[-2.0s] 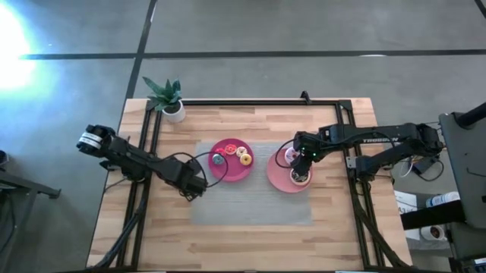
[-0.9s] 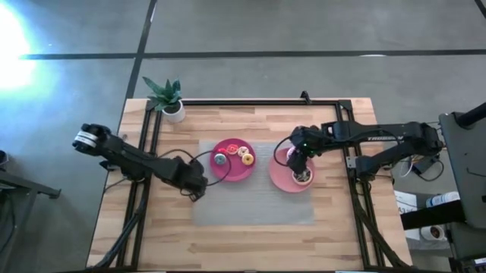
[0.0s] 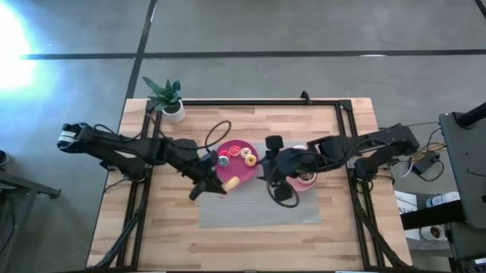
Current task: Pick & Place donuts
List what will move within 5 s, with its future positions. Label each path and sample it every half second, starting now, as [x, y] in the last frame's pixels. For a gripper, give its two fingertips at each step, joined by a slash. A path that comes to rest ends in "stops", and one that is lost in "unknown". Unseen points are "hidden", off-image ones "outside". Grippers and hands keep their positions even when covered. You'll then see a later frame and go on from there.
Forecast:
large pink frosted donut: [230, 184] [238, 185] [241, 183] [244, 182] [245, 180] hidden hidden hidden hidden [289, 162] [289, 162]
robot's left gripper: [227, 191]/[227, 191] [235, 192]/[235, 192] [238, 192]/[238, 192] [242, 189]/[242, 190] [234, 171]/[236, 176] [219, 166]/[222, 172] [218, 165]/[220, 171] [217, 165]/[220, 170] [215, 165]/[218, 170] [206, 155]/[209, 162] [215, 174]/[215, 180]
robot's right gripper: [259, 177]/[257, 166] [250, 186]/[246, 176] [246, 191]/[242, 181] [249, 189]/[247, 181] [268, 166]/[268, 165] [284, 168]/[285, 167] [289, 165]/[292, 161] [286, 163]/[289, 157] [285, 159]/[288, 151] [293, 151]/[295, 144] [300, 155]/[301, 150]

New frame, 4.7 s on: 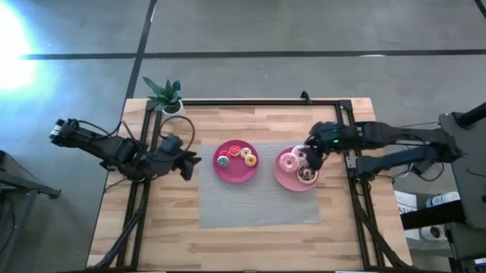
robot's left gripper: [197, 154]/[201, 158] [214, 175]/[212, 181] [199, 165]/[197, 170] [195, 168]/[194, 173] [195, 168]/[194, 173] [192, 164]/[190, 169] [192, 159]/[191, 164] stops
robot's right gripper: [301, 151]/[304, 145] [298, 163]/[297, 158] [298, 167]/[297, 162] [298, 170]/[298, 166] [300, 173]/[301, 169] [304, 166]/[303, 162] [309, 162]/[307, 158] stops

